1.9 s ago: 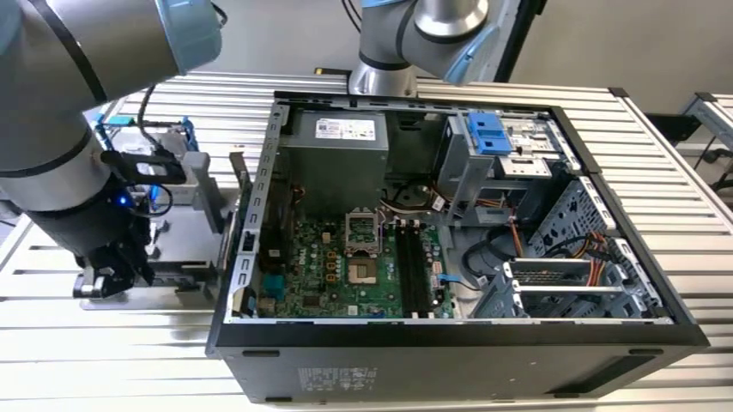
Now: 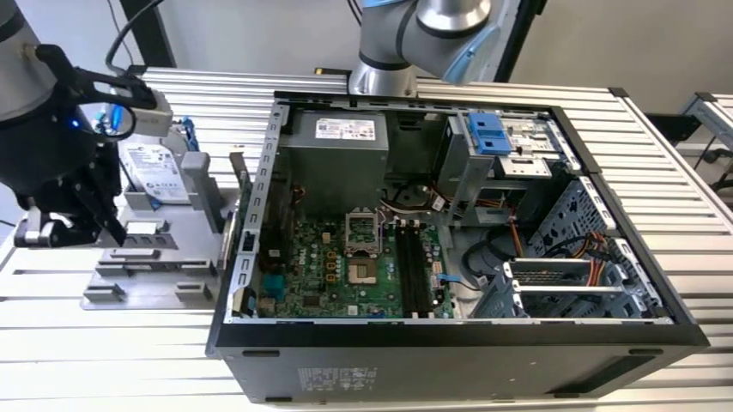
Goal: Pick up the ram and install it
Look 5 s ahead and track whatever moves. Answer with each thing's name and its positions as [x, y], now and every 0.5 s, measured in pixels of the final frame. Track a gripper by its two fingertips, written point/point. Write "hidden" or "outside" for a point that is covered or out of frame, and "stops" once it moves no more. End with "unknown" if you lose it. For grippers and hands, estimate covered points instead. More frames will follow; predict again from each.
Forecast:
RAM stick: [110, 240] [100, 227] [90, 215] [80, 203] [82, 197] [87, 193] [104, 193] [121, 193] [139, 193] [156, 193] [172, 193]
gripper: [116, 243]/[116, 243] [107, 230]/[107, 230] [97, 216]/[97, 216] [86, 200]/[86, 200] [81, 193]/[81, 193] [94, 193]/[94, 193] [115, 193]/[115, 193] [132, 193]/[132, 193] [149, 193]/[149, 193] [167, 193]/[167, 193] [183, 193]/[183, 193]

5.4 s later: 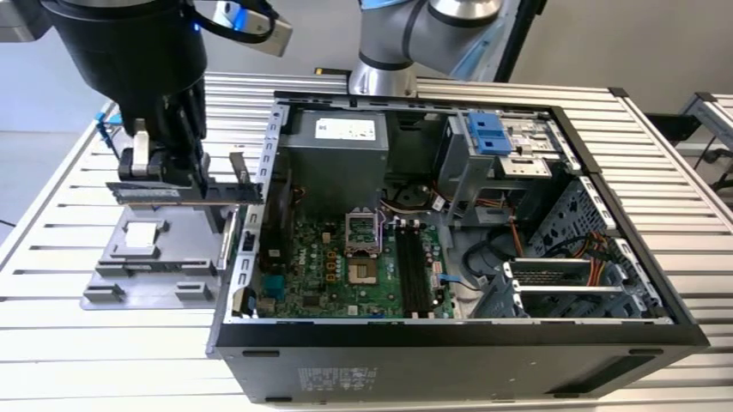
RAM stick: [186, 193] [202, 193] [218, 193] [235, 193] [248, 193] [260, 193] [271, 193] [286, 193] [302, 193] [313, 193] [323, 193]
gripper: [196, 193]/[196, 193] [213, 193]/[213, 193] [231, 193]/[231, 193] [246, 193]/[246, 193] [259, 193]/[259, 193] [270, 193]/[270, 193] [283, 193]/[283, 193] [297, 193]/[297, 193] [311, 193]/[311, 193] [324, 193]/[324, 193] [333, 193]/[333, 193]

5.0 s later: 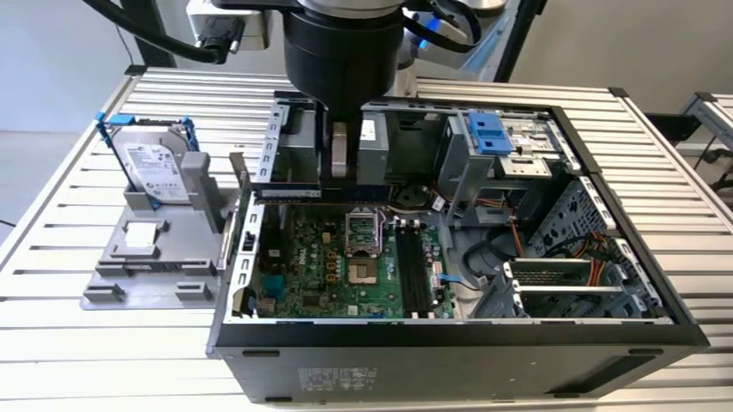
RAM stick: [323, 193] [336, 193] [349, 193] [364, 194] [379, 195] [392, 195] [402, 195] [415, 194] [430, 193] [443, 192] [447, 189]
gripper: [333, 193]/[333, 193] [344, 193]/[344, 193] [357, 194]/[357, 194] [372, 194]/[372, 194] [387, 194]/[387, 194] [399, 194]/[399, 194] [406, 193]/[406, 193] [422, 193]/[422, 193] [437, 193]/[437, 193] [449, 191]/[449, 191] [453, 188]/[453, 188]

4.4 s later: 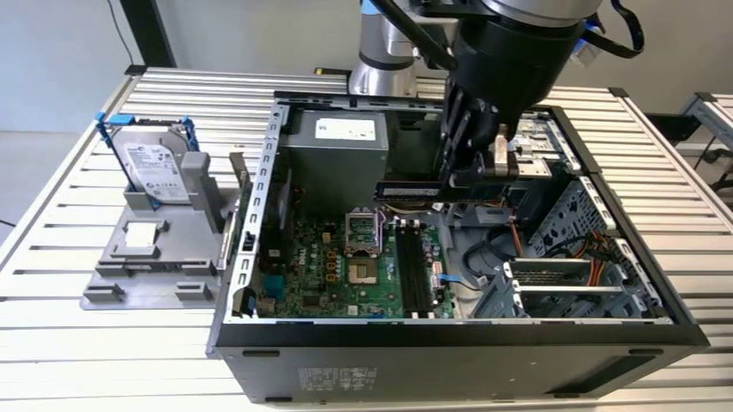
RAM stick: [442, 192] [446, 189] [449, 184] [448, 175] [454, 174] stops
gripper: [448, 192]/[448, 192] [453, 189]/[453, 189] [455, 185]/[455, 185] [454, 176]/[454, 176] [463, 173]/[463, 173] stops

